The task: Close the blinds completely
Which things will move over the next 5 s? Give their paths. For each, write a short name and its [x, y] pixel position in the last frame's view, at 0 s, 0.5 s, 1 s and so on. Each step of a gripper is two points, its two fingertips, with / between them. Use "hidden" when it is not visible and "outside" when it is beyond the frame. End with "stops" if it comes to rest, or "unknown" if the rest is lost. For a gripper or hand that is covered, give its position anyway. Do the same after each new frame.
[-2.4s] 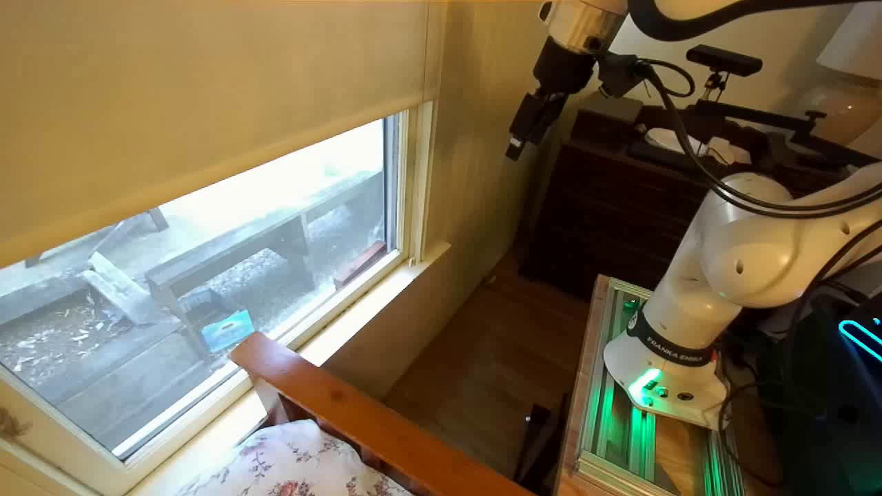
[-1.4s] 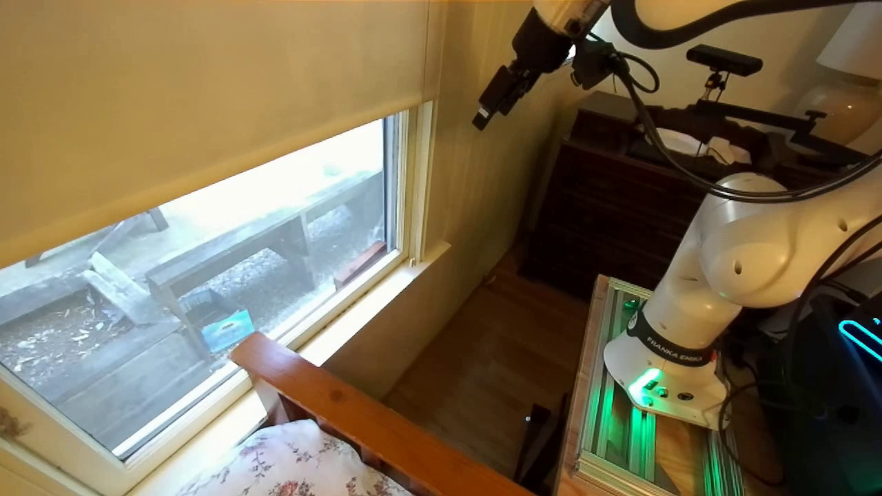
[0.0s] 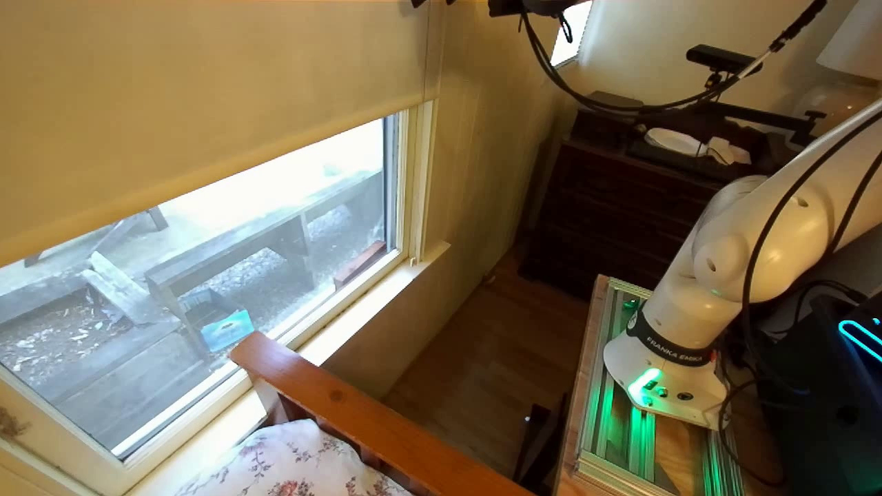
blind pull cord with tassel: [420, 132] [420, 132] [420, 132] [420, 132] [411, 134] [387, 150] [375, 178] [388, 168] [379, 168] [370, 168] [390, 123]
gripper: outside/[414, 1] [446, 21]/[417, 25] [435, 26]/[415, 30] [425, 29]/[421, 30] [414, 39]/[414, 39] [381, 34]/[381, 33] [374, 29]/[373, 29] [377, 75]/[376, 75] [367, 57]/[366, 57] outside outside

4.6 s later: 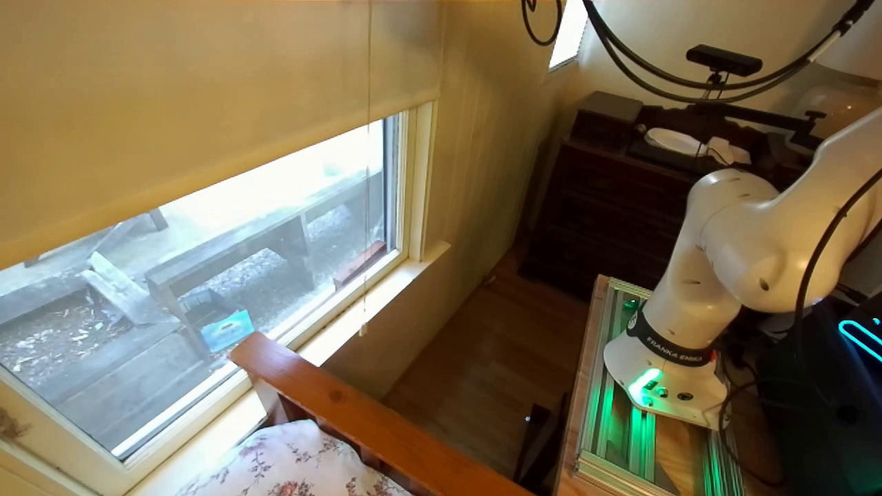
cream fabric window blind: [193, 96] [190, 116] [189, 135] [190, 144] [190, 146] [190, 175] stops
blind pull cord with tassel: [368, 168] [393, 117] [372, 130] [393, 101] [416, 83] [388, 80] [446, 65] [438, 69] stops
gripper: outside outside outside outside outside outside outside outside [506, 58]/[470, 67] [508, 85]/[479, 99] [509, 87]/[482, 101]

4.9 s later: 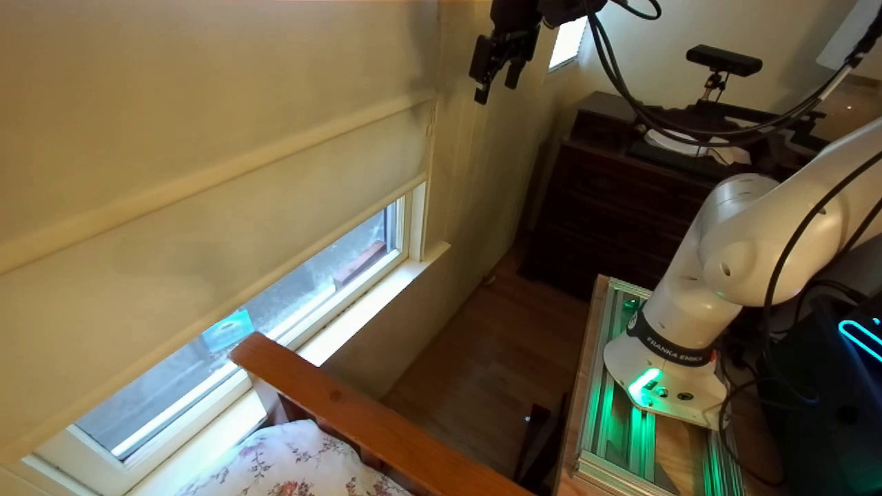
blind pull cord with tassel: [436, 69] [436, 69] [436, 69] [437, 69] [438, 69] [438, 69] [437, 69] [415, 76] [384, 86] [350, 96] [333, 93]
gripper: [510, 87]/[482, 101] [509, 88]/[482, 102] [488, 72]/[460, 84] [453, 46]/[426, 57] [451, 31]/[425, 45] [441, 39]/[426, 47] [432, 42]/[429, 44] [438, 56]/[437, 56] [397, 58]/[396, 59] [333, 35]/[333, 35] [332, 72]/[331, 72]

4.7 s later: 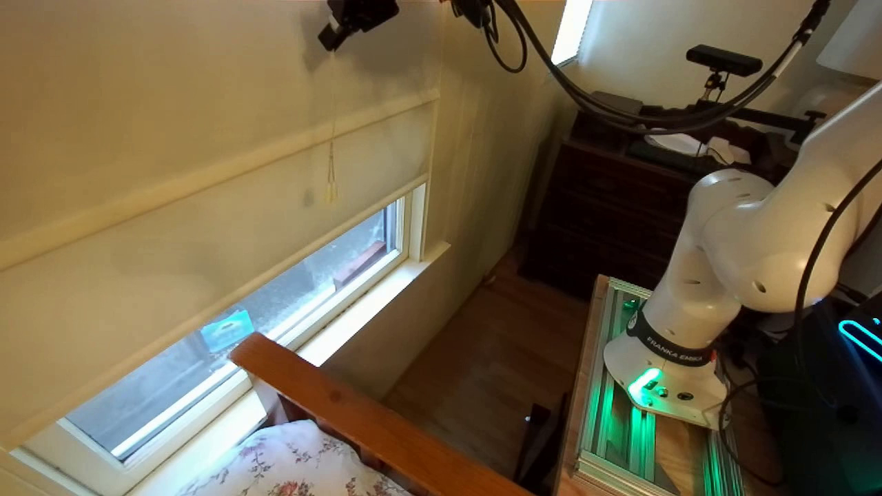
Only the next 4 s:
cream fabric window blind: [190, 168] [190, 172] [190, 175] [190, 175] [191, 189] [193, 198] [195, 207] stops
blind pull cord with tassel: [333, 101] [332, 87] [331, 73] [327, 50] [356, 13] hidden hidden hidden hidden
gripper: [327, 45]/[327, 45] [326, 70]/[326, 70] [308, 10]/[307, 9] outside outside outside outside outside outside

